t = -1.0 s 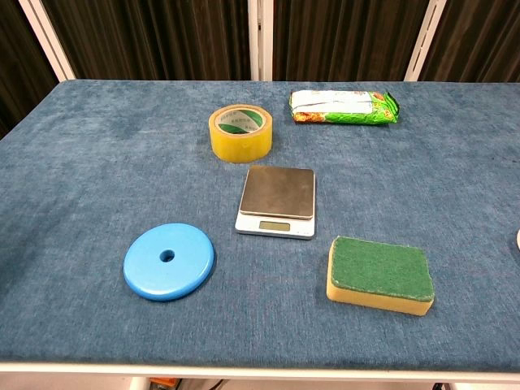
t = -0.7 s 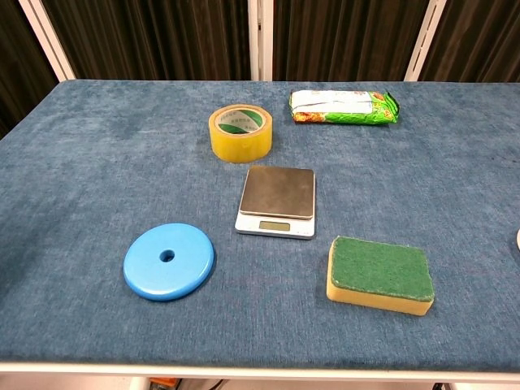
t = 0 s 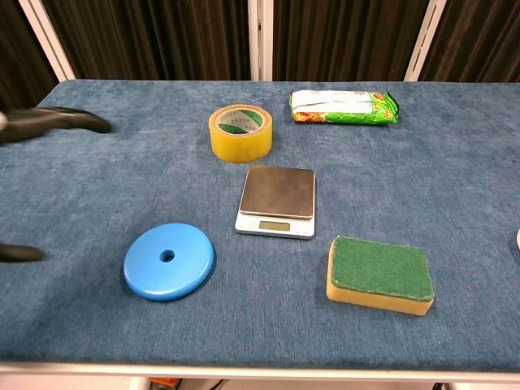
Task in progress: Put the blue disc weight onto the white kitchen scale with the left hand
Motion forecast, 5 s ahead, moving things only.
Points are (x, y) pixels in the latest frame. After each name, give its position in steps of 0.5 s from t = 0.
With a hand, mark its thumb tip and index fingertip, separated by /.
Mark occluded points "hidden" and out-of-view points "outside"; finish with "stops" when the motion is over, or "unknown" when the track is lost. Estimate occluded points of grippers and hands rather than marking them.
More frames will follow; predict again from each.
blue disc weight: (169, 262) (169, 262) (169, 262) (169, 262) (169, 262) (169, 262) (169, 262) (170, 256) (167, 256) (167, 256) (173, 248)
left robot hand: (42, 255)/(110, 128) (206, 298)/(249, 214) (212, 284)/(248, 210) (210, 288)/(243, 219) (214, 291)/(244, 223) (211, 289)/(243, 216) (194, 283)/(236, 196) (169, 297)/(213, 211) (161, 304)/(205, 219) (163, 304)/(208, 223) (171, 294)/(215, 216)

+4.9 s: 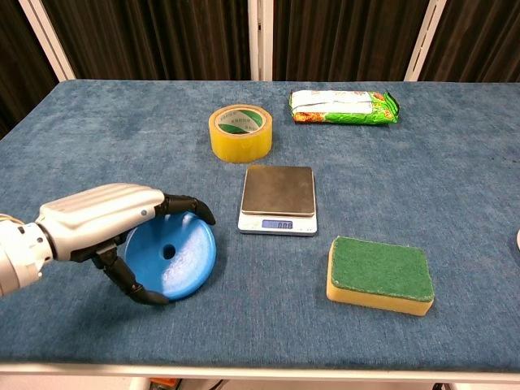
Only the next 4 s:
blue disc weight: (170, 254) (190, 220) (271, 180) (274, 177) (276, 176) (279, 178) (282, 179) stops
left robot hand: (167, 301)/(213, 223) (189, 266)/(230, 187) (270, 221)/(304, 153) (276, 215)/(305, 151) (280, 212)/(307, 151) (282, 214)/(311, 152) (284, 213)/(310, 149) (283, 208)/(308, 139) (183, 169)/(209, 78)

